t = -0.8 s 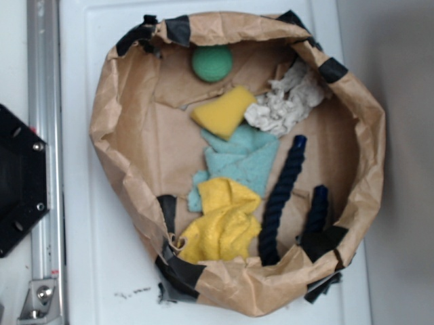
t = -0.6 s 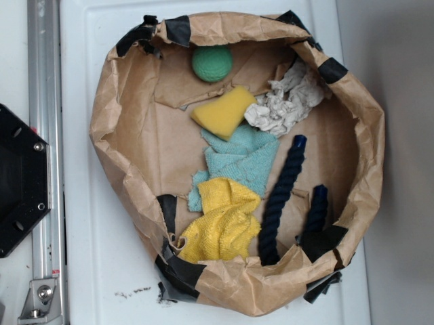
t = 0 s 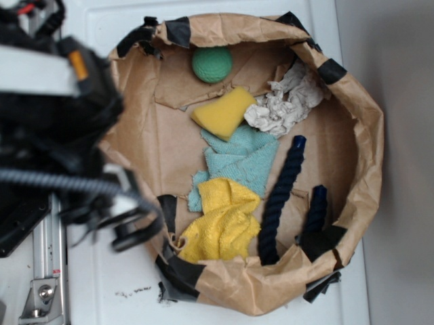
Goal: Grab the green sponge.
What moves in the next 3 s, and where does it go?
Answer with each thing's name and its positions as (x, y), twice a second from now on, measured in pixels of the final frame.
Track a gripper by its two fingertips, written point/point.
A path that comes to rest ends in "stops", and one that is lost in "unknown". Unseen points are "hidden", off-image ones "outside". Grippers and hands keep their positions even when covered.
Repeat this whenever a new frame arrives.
yellow sponge: (223, 112) (223, 112) (223, 112) (226, 116) (229, 119) (238, 117) (247, 115)
crumpled white paper: (285, 101) (285, 101) (285, 101) (285, 102) (286, 106) (296, 116) (305, 125)
black robot gripper: (114, 184)/(76, 116) (203, 164)/(164, 101) (232, 152)/(188, 93) (246, 147)/(207, 95) (239, 137)/(221, 111) (250, 137)/(232, 110) (261, 137)/(243, 109)

